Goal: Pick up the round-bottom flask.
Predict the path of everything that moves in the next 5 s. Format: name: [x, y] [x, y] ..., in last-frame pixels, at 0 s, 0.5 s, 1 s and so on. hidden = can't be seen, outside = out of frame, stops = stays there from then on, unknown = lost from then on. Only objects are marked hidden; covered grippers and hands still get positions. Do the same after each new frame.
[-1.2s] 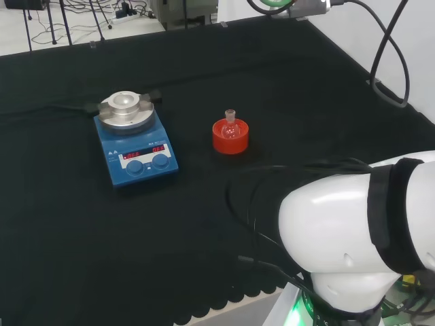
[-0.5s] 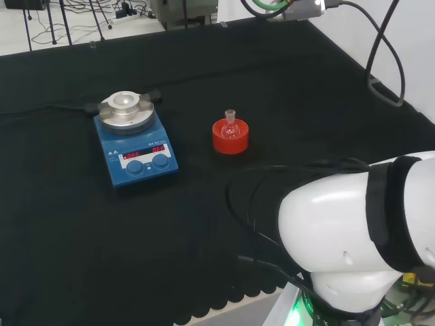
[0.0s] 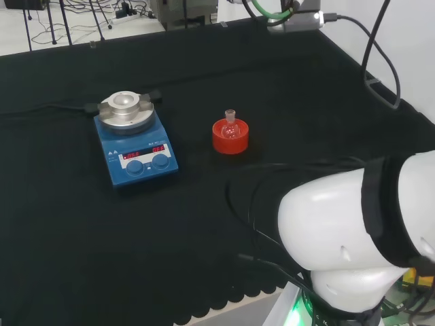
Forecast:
robot's hand: outside [248, 4] [251, 34] [255, 45] [252, 74] [247, 92] [243, 99] [235, 106] [232, 110] [229, 114] [229, 114]

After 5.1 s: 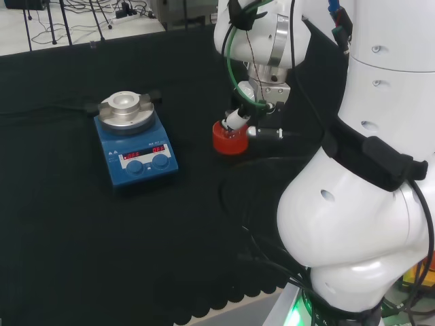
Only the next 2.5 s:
small glass round-bottom flask: [230, 126] [230, 126] [230, 126] [230, 123] [230, 118] [229, 114]
robot's hand: [230, 116] [230, 117] [230, 116] [231, 118] [232, 116] [232, 106]

